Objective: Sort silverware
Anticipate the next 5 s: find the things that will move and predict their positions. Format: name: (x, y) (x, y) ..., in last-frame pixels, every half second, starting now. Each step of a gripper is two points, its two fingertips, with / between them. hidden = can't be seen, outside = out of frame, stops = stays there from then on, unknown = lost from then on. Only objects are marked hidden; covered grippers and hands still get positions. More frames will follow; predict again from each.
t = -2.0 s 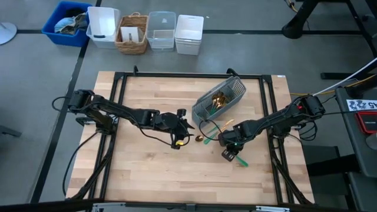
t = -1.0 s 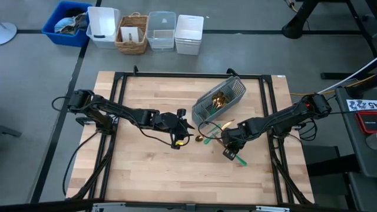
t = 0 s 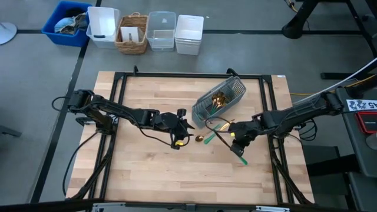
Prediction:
gold knife with green handle: (230, 147) (227, 141) (225, 133) (222, 126) (219, 119) (208, 112) (203, 111) (201, 112) stops
robot's left gripper: (194, 129)/(193, 134) (195, 129)/(194, 134) (195, 129)/(194, 134) (195, 129)/(194, 134) (195, 129)/(194, 134) (194, 129)/(193, 134) (193, 129)/(192, 134) (193, 129)/(192, 134) (193, 129)/(192, 134) (193, 129)/(192, 134) (204, 130)/(204, 135)
robot's right gripper: (231, 150)/(232, 149) (229, 144)/(229, 143) (227, 131)/(227, 130) (222, 114)/(222, 113) (211, 109)/(211, 107) (199, 104)/(199, 102) (199, 108)/(199, 107) (198, 110)/(198, 109) (198, 110)/(199, 107) (199, 109)/(200, 105) (210, 102)/(211, 98)

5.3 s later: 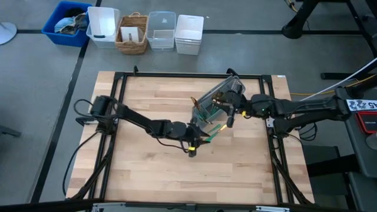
gold spoon with green handle: (207, 133) (207, 133) (207, 132) (207, 132) (204, 132) (201, 127) (200, 111) (200, 106) (200, 108) stops
robot's left gripper: (210, 136)/(210, 142) (202, 143)/(201, 147) (198, 138)/(197, 143) (198, 137)/(197, 139) (200, 140)/(200, 140) (204, 139)/(204, 139) (199, 107)/(199, 107) (195, 101)/(195, 101) (196, 107)/(196, 107) (198, 106)/(198, 106) (197, 104)/(199, 104)
robot's right gripper: (214, 103)/(215, 100) (216, 115)/(216, 112) (217, 116)/(217, 113) (218, 117)/(218, 113) (230, 118)/(230, 114) (239, 120)/(239, 116) (237, 122)/(237, 119) (235, 124)/(235, 121) stops

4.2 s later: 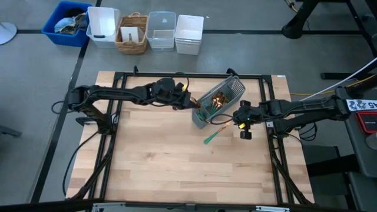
gold knife with green handle: (219, 132) (219, 132) (219, 132) (219, 132) (219, 132) (219, 132) (218, 131) (218, 131) (220, 133) (221, 137) (221, 140)
robot's left gripper: (198, 106)/(198, 106) (198, 105)/(198, 105) (198, 105)/(199, 105) (199, 112)/(200, 114) (189, 112)/(189, 113) (178, 113)/(179, 114) stops
robot's right gripper: (234, 124)/(234, 121) (234, 124)/(234, 121) (234, 125)/(234, 121) (230, 128)/(229, 124) (223, 133)/(222, 130) (218, 135)/(217, 131) (216, 133)/(214, 130) (217, 134)/(215, 131) (219, 138)/(218, 135) (219, 140)/(218, 139) (218, 143)/(217, 142)

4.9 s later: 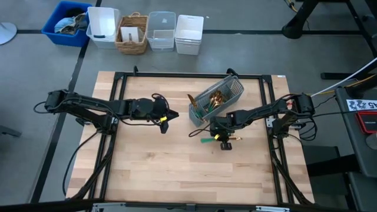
robot's left gripper: (178, 114)/(179, 115) (178, 123)/(178, 124) (177, 130)/(177, 131) stops

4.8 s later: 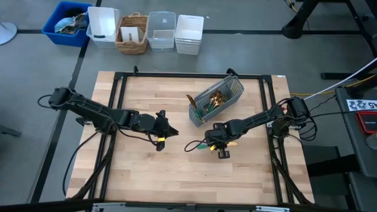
robot's left gripper: (178, 132)/(178, 133) (178, 132)/(178, 133) (178, 132)/(178, 133) (178, 132)/(178, 133) (178, 132)/(178, 133) (178, 132)/(178, 133) (178, 132)/(178, 133) (178, 132)/(178, 133) (178, 132)/(178, 133) (179, 132)/(179, 133) (188, 135)/(188, 136)

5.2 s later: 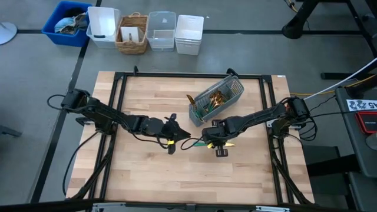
robot's left gripper: (190, 135)/(190, 136) (201, 137)/(201, 139) (211, 135)/(211, 138) (220, 142)/(220, 147) (213, 142)/(213, 146) (212, 142)/(212, 146) (209, 142)/(209, 146) (207, 145)/(207, 147) stops
robot's right gripper: (215, 142)/(215, 142) (231, 133)/(231, 132) (246, 124)/(245, 123) (246, 120)/(246, 120) (244, 120)/(244, 120) (244, 121)/(244, 120) (244, 121)/(244, 120) (244, 121)/(244, 120) (244, 121)/(244, 120) (237, 130)/(237, 130) (225, 144)/(225, 144)

